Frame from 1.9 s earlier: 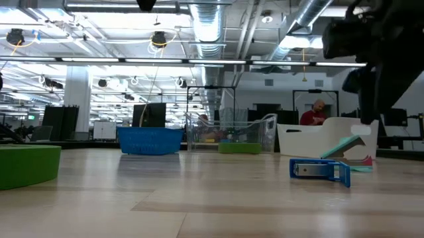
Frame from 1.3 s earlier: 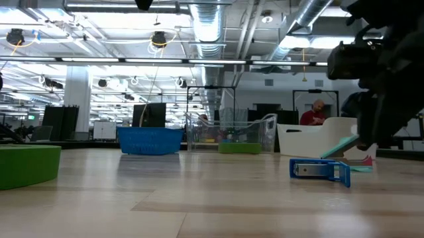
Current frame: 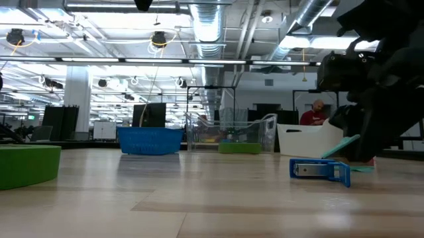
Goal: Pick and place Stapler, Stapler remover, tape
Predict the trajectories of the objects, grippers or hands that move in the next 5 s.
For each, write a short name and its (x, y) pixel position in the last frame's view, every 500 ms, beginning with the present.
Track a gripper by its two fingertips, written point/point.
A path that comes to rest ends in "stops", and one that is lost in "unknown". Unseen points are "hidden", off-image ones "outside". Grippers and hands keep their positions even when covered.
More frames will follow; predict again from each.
teal and pink stapler: (348, 155) (348, 155) (348, 155) (352, 157) (356, 156) (357, 155) (346, 143) (324, 116) (304, 97) (307, 104) hidden
robot's right gripper: (356, 157)/(343, 162) (358, 143)/(346, 149) (343, 130)/(340, 139) (346, 143)/(350, 156) (347, 142)/(349, 149) (348, 142)/(348, 143) (336, 133)/(336, 133) (317, 101)/(317, 101) (302, 85)/(302, 85) (307, 94)/(307, 94) (313, 102)/(313, 102)

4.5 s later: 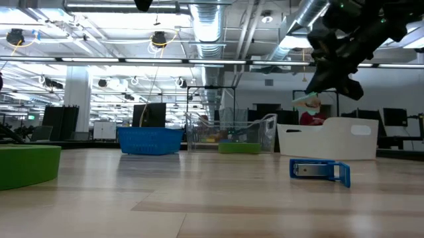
blue staple remover: (319, 171) (319, 171) (319, 171) (319, 171) (319, 171) (319, 171) (319, 171) (319, 171) (300, 170) (295, 170) (295, 170)
robot's right gripper: (307, 94)/(307, 94) (313, 102)/(313, 102) (304, 91)/(311, 99) (304, 47)/(305, 61) (326, 17)/(319, 36) (353, 10)/(333, 39) (397, 72)/(346, 101) (374, 128)/(322, 134) (339, 159)/(291, 154) (312, 127)/(273, 125) (321, 130)/(280, 132)

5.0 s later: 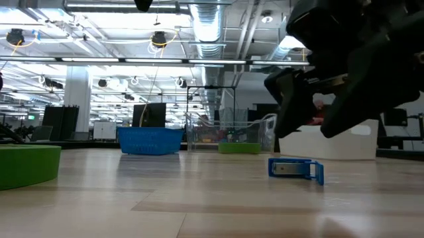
blue staple remover: (295, 170) (295, 170) (295, 170) (295, 170) (292, 170) (288, 170) stops
robot's right gripper: (321, 130)/(280, 132) (336, 149)/(276, 144) (334, 166)/(278, 157) (332, 169)/(287, 163) (322, 169)/(298, 166) (313, 156)/(300, 155) (309, 87)/(267, 98) (317, 121)/(263, 123) (345, 117)/(274, 123) (325, 162)/(263, 153) (320, 169)/(263, 160)

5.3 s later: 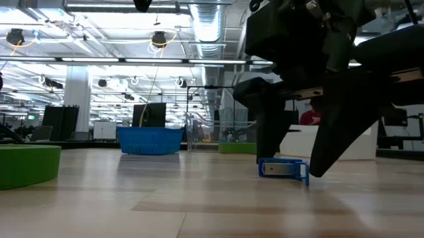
blue staple remover: (284, 170) (272, 153) (260, 136) (248, 118) (227, 97) (204, 82) (184, 65) (175, 48) (165, 73) (159, 87) hidden
robot's right gripper: (314, 168)/(267, 161) (303, 166)/(274, 162) (297, 165)/(279, 163) (248, 112)/(236, 113) (224, 92)/(219, 95) (199, 78)/(199, 80) (179, 60)/(181, 62) (171, 43)/(174, 45) (158, 68)/(162, 69) (155, 81)/(158, 82) (154, 81)/(159, 82)

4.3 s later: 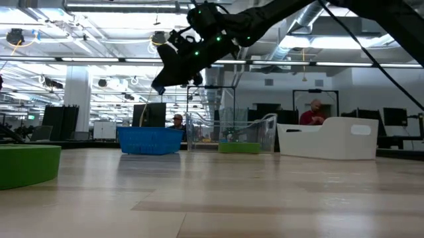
robot's right gripper: (155, 81)/(159, 83) (154, 81)/(158, 82) (152, 79)/(159, 83) (158, 59)/(166, 65) (177, 18)/(182, 29) outside outside/(185, 0) (235, 19)/(235, 19) (276, 34)/(276, 34) (299, 78)/(299, 78) (308, 100)/(308, 100)

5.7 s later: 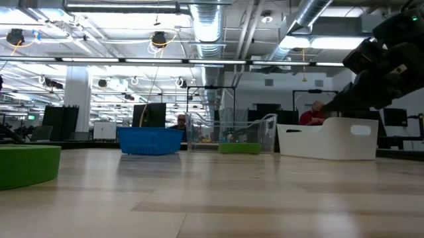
robot's left gripper: outside outside outside outside outside outside outside outside outside (165, 13)/outside (173, 19)/(172, 3)
robot's right gripper: (326, 107)/(326, 107) (335, 104)/(335, 104) (336, 86)/(336, 86) (337, 68)/(337, 68) stops

